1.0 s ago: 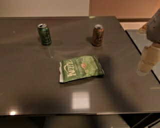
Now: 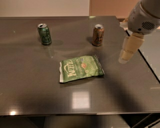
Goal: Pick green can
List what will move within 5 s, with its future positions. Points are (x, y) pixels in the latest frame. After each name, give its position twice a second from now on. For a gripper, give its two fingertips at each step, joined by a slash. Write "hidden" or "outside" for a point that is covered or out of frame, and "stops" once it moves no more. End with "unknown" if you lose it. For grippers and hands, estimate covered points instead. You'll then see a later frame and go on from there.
robot gripper: (122, 61)/(122, 25) (104, 49)/(105, 19) (89, 44)/(93, 16) (77, 41)/(83, 15) (68, 40)/(76, 16) (61, 41)/(70, 17) (54, 42)/(64, 19) (48, 43)/(58, 20) (43, 42)/(53, 19) (39, 42)/(50, 19) (39, 39)/(47, 24)

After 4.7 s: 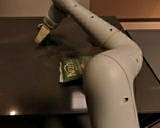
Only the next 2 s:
green soda can: (44, 34) (44, 34) (45, 33) (44, 31) (42, 27)
robot gripper: (37, 41)/(48, 19) (40, 38)/(46, 27) (42, 34)/(46, 28) (41, 32)/(46, 25) (40, 28)/(44, 21)

